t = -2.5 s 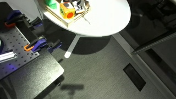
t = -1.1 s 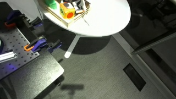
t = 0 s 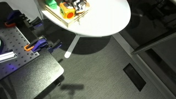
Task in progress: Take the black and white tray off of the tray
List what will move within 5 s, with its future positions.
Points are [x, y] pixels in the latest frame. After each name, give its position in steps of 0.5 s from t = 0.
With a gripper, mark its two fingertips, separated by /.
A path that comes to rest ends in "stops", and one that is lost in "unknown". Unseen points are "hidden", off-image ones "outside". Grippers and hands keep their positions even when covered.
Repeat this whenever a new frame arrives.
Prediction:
black and white soft cube: [79, 6] [79, 6] [80, 5] [82, 1] [85, 5] [88, 11] [88, 15] [88, 20] stops
black robot gripper: [77, 6]/[81, 3] [77, 5]/[81, 2] [78, 4]/[81, 2] outside [84, 4]/[87, 2] [88, 9]/[90, 7] [89, 13]/[91, 11] [89, 17]/[92, 15] [88, 9]/[90, 4] outside outside

